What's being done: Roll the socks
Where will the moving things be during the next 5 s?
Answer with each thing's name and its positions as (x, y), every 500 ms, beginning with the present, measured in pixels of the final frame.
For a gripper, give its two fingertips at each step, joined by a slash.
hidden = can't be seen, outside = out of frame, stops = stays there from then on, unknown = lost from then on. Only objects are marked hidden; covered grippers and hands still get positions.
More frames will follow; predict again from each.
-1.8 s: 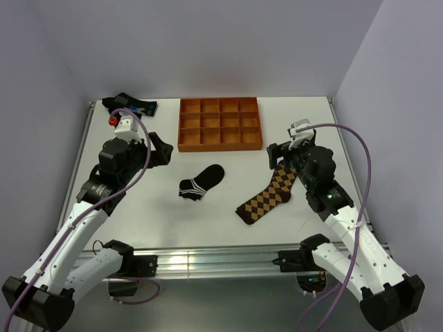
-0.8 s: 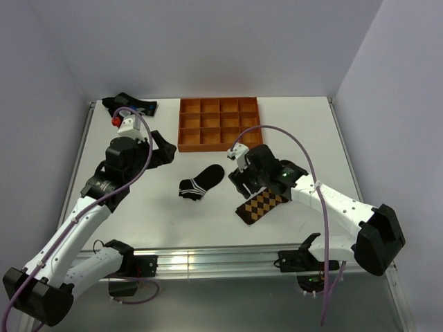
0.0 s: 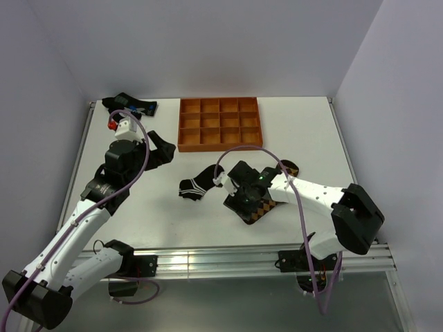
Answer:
brown argyle sock: (270, 194) (270, 194) (270, 193) (260, 190) (253, 186) (260, 184) (263, 182) stops
robot's left gripper: (153, 152)/(173, 146) (154, 151)/(174, 145) (156, 152)/(175, 145) (149, 152)/(168, 143) (161, 154)/(171, 149) (188, 161)/(195, 160) (217, 174)/(225, 177) (239, 182)/(248, 189) (241, 190)/(250, 198) (246, 188)/(255, 195) (252, 193)/(254, 194)
robot's right gripper: (242, 217)/(249, 204) (243, 224)/(248, 212) (244, 216)/(246, 210) (218, 209)/(219, 205) (237, 211)/(238, 208) (243, 209)/(243, 208) (250, 205)/(250, 205) (258, 201)/(258, 201) stops

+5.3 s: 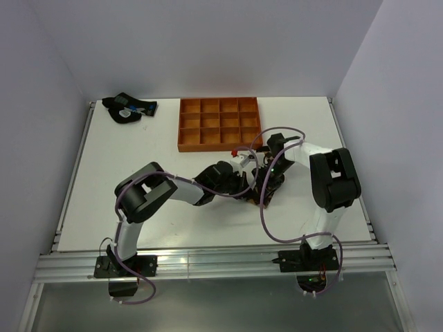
brown argyle sock: (264, 180) (251, 178) (246, 185) (250, 189) (252, 188) (254, 188) (255, 188) (254, 187) (246, 189) stops
robot's left gripper: (253, 193)/(253, 193) (236, 190)/(236, 190) (236, 200)/(236, 200) (240, 207)/(240, 207) (242, 207)/(242, 207) (243, 206)/(243, 206) (244, 206)/(244, 206) (244, 206)/(244, 206) (238, 208)/(238, 208) (237, 218)/(237, 218) (229, 215)/(233, 214)
robot's right gripper: (260, 200)/(264, 198) (262, 190)/(268, 184) (256, 200)/(260, 192) (255, 200)/(258, 191) (254, 209)/(256, 199) (252, 220)/(251, 209) (252, 221)/(251, 210) (252, 214)/(252, 213) (253, 212)/(253, 210) (252, 218)/(252, 217) (255, 216)/(255, 216)

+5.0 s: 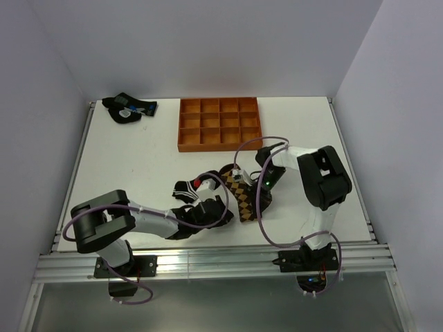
brown argyle sock: (244, 192) (245, 192) (245, 192) (246, 191) (246, 190) (246, 190) (247, 190) (248, 195) (251, 206) (254, 210) (254, 210)
robot's left gripper: (229, 215)/(232, 214) (226, 209)/(238, 215) (249, 220)/(259, 234) (249, 212)/(259, 227) (248, 210)/(258, 224) (250, 210)/(258, 221) (255, 213)/(259, 217) (253, 217)/(256, 220) (250, 223)/(253, 224) stops
robot's right gripper: (255, 216)/(255, 216) (255, 216)/(255, 216) (257, 215)/(258, 215) (257, 215)/(258, 215) (258, 213)/(259, 212) (259, 213)/(260, 212) (261, 212)/(262, 212) (259, 195)/(263, 190) (269, 197)/(273, 188) (266, 218)/(266, 203) (261, 231)/(259, 213)

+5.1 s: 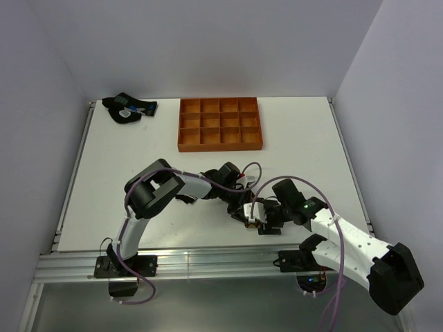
brown argyle sock: (254, 210) (251, 208) (248, 204) (247, 201) (247, 197) (247, 197) (247, 197) (247, 197) (245, 196) (250, 200) (248, 202)
robot's left gripper: (252, 225)/(255, 224) (251, 223)/(254, 222) (239, 211)/(247, 209) (224, 198)/(234, 200) (246, 205)/(257, 216) (247, 214)/(254, 228) (250, 214)/(255, 225) (254, 219)/(254, 219) (255, 219)/(256, 219) (253, 216)/(253, 216) (247, 215)/(247, 215)
robot's right gripper: (261, 230)/(259, 213) (258, 222)/(258, 219) (256, 223)/(256, 220) (258, 217)/(258, 215) (258, 216)/(258, 215) (258, 216)/(258, 215) (258, 216)/(259, 215) (259, 216)/(260, 215) (258, 210)/(260, 206) (266, 193)/(270, 187) (268, 203)/(271, 191)

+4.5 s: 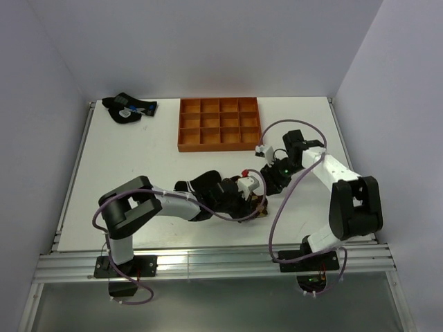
robot's left gripper: (253, 216)/(253, 216) (247, 215)/(247, 215) (245, 216)/(245, 216) (244, 215)/(244, 215) (242, 215)/(242, 214) (237, 213)/(239, 212) (219, 203)/(225, 202) (232, 205)/(242, 210) (233, 204)/(242, 215) (240, 206)/(246, 219) (244, 207)/(245, 209)
robot's right gripper: (266, 194)/(271, 188) (268, 204)/(271, 191) (259, 223)/(258, 204) (255, 223)/(253, 204) (251, 218)/(250, 207) (248, 214)/(247, 209) (248, 210)/(248, 207) (249, 208)/(250, 207) (250, 207)/(251, 206) stops

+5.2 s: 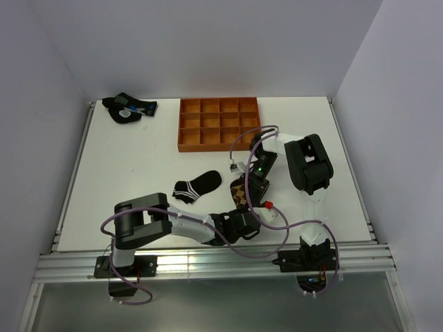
brown argyle sock: (247, 193) (252, 199) (257, 205) (254, 205) (256, 206) (255, 206) (252, 205) (249, 203) (247, 201) (250, 197) (253, 195)
robot's left gripper: (245, 208)/(246, 210) (248, 212)/(250, 214) (252, 215)/(254, 216) (246, 213)/(248, 214) (249, 214)/(251, 213) (249, 212)/(250, 212) (245, 210)/(246, 210) (240, 208)/(243, 207) (223, 196)/(230, 194) (233, 195)/(241, 199) (240, 190)/(248, 197)
robot's right gripper: (253, 207)/(255, 206) (252, 198)/(256, 193) (267, 182)/(272, 175) (269, 203)/(271, 188) (266, 212)/(266, 192) (261, 218)/(259, 199) (257, 217)/(255, 201) (253, 209)/(252, 202) (252, 206)/(251, 200) (252, 204)/(252, 200) (255, 203)/(256, 201)

